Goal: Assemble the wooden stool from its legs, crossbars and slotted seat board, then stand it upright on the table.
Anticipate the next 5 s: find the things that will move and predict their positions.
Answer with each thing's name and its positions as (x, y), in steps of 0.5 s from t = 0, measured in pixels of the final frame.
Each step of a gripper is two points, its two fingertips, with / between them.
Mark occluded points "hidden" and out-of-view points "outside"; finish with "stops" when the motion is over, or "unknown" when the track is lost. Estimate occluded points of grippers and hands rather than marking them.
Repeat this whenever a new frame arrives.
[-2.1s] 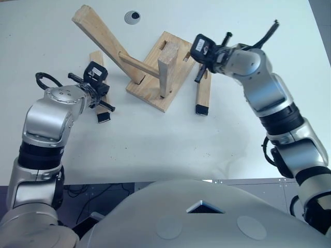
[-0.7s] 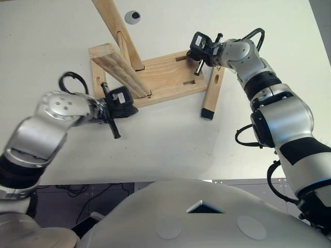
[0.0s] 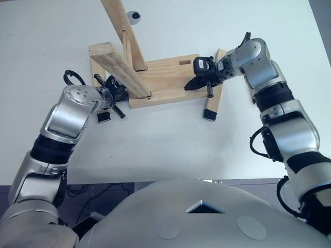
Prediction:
slotted seat board with two attached legs: (147, 71) (149, 68) (144, 70) (151, 68) (160, 66) (170, 64) stops
left gripper: (130, 91)/(131, 94) (124, 85)/(126, 87) (122, 68)/(124, 70) (128, 66)/(130, 68) (137, 69)/(138, 71) (145, 71)/(146, 73) (108, 39)/(112, 39) (78, 13)/(85, 12) (77, 12)/(84, 10) outside outside
right gripper: (185, 89)/(185, 87) (209, 37)/(210, 35) (199, 79)/(199, 77) (192, 85)/(192, 83) (186, 83)/(186, 81) (179, 80)/(180, 78) (218, 81)/(225, 75) (250, 84)/(262, 75) (253, 98)/(263, 93) outside outside

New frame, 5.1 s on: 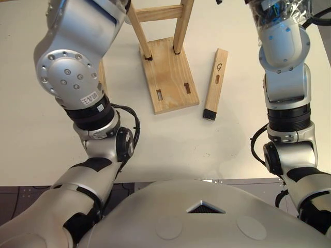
plain wooden leg with black tip: (100, 86) (100, 86) (100, 86) (100, 86) (100, 86) (100, 86) (100, 86) (96, 85) (90, 83) (83, 78) (82, 76)
short wooden crossbar: hidden hidden hidden hidden hidden (87, 59) (80, 63) (73, 66) (70, 65) (70, 58) (66, 56)
left gripper: outside outside outside outside outside (69, 45)/(78, 42) (60, 50)/(69, 47) (53, 54)/(61, 51) (52, 53)/(61, 50) (54, 44)/(65, 42) (51, 48)/(62, 47)
right gripper: outside outside outside outside outside (236, 36)/(254, 24) (234, 38)/(252, 27) (233, 42)/(251, 30) (233, 44)/(250, 33) (232, 44)/(249, 34) (229, 46)/(246, 35)

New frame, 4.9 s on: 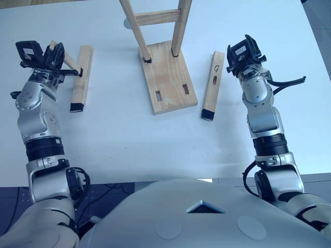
plain wooden leg with black tip: (82, 78) (82, 67) (83, 65) hidden hidden hidden (194, 2) (194, 6) (203, 23) (210, 37) (216, 43)
short wooden crossbar: (67, 59) (65, 47) (65, 44) hidden hidden hidden hidden hidden hidden (175, 20) (177, 45)
left gripper: (51, 45)/(61, 43) (52, 62)/(68, 63) (74, 85)/(85, 87) outside outside outside (189, 0)/(210, 5) (186, 1)/(208, 17) (160, 9)/(180, 22) (144, 24)/(162, 36) (145, 30)/(162, 41)
right gripper: (229, 45)/(246, 35) (228, 46)/(244, 36) (227, 44)/(244, 33) outside outside outside outside outside outside outside (216, 26)/(216, 11)

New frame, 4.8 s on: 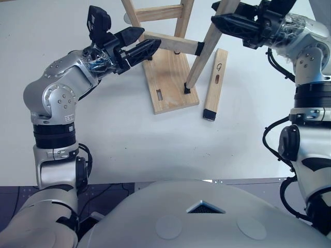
slotted seat board with two attached legs: (168, 64) (166, 64) (145, 61) (145, 61) (145, 60) (144, 60) (147, 60) stops
plain wooden leg with black tip: (212, 41) (221, 45) (202, 56) (200, 52) (199, 49) (198, 48) (184, 41) (177, 33) (185, 32) (193, 39) (188, 43)
short wooden crossbar: (174, 44) (182, 47) (168, 48) (164, 50) (163, 49) (162, 45) (148, 45) (137, 25) (142, 26) (151, 46) (145, 50)
left gripper: (144, 29)/(161, 41) (147, 30)/(163, 42) (149, 48)/(167, 55) (135, 72)/(143, 75) (135, 71)/(140, 70) (146, 55)/(150, 54) (162, 66)/(166, 66) (154, 68)/(158, 67) (132, 61)/(135, 60) (125, 58)/(128, 58) (130, 61)/(134, 60)
right gripper: (211, 19)/(212, 6) (223, 37)/(222, 20) (212, 55)/(213, 34) (209, 52)/(209, 29) (210, 51)/(210, 26) (211, 52)/(212, 25) (187, 30)/(185, 10) outside (191, 29)/(191, 6) (190, 38)/(190, 18) (185, 46)/(185, 25)

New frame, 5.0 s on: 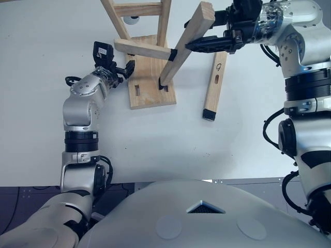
plain wooden leg with black tip: (188, 43) (190, 44) (191, 44) (191, 44) (196, 47) (200, 44) (201, 38) (200, 42) (199, 42) (191, 43) (184, 47)
short wooden crossbar: (145, 50) (148, 52) (149, 55) (149, 56) (155, 55) (159, 49) (159, 41) (160, 50) (158, 53) (152, 59) (145, 62)
left gripper: (130, 61)/(134, 60) (134, 63)/(138, 63) (137, 65)/(141, 65) (140, 67)/(143, 67) (140, 68)/(143, 67) (141, 68)/(145, 68) (142, 68)/(145, 67) (142, 68)/(146, 67) (143, 67)/(147, 66) (143, 67)/(146, 66) (133, 68)/(137, 68)
right gripper: (185, 46)/(185, 25) (188, 47)/(186, 26) (190, 47)/(187, 27) (191, 48)/(187, 27) (199, 50)/(196, 29) (203, 47)/(202, 26) (204, 38)/(204, 17) (204, 45)/(203, 23) (202, 47)/(201, 23) (193, 49)/(193, 25) (206, 35)/(207, 18)

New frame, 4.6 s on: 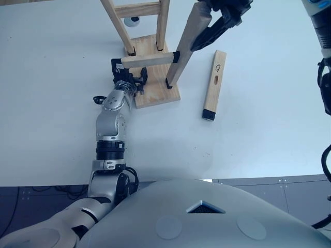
plain wooden leg with black tip: (189, 43) (182, 48) (175, 53) (171, 56) stops
short wooden crossbar: (150, 60) (144, 63) (138, 66) (135, 68) stops
wooden leg marked 9: (215, 85) (215, 85) (215, 85) (215, 85) (219, 85) (229, 83) (235, 78) (235, 77) (238, 72) (241, 68) hidden
left gripper: (143, 68)/(146, 67) (131, 68)/(135, 68) (119, 69)/(123, 69) (101, 69)/(105, 68) (87, 68)/(91, 67) (90, 72)/(95, 71) outside outside outside outside outside
right gripper: (191, 50)/(191, 25) (210, 31)/(211, 16) (228, 13)/(231, 6) (227, 37)/(239, 36) (211, 96)/(234, 93) (225, 96)/(241, 90) (242, 62)/(251, 57) (232, 88)/(246, 80) (239, 89)/(252, 82) (244, 89)/(257, 84) outside

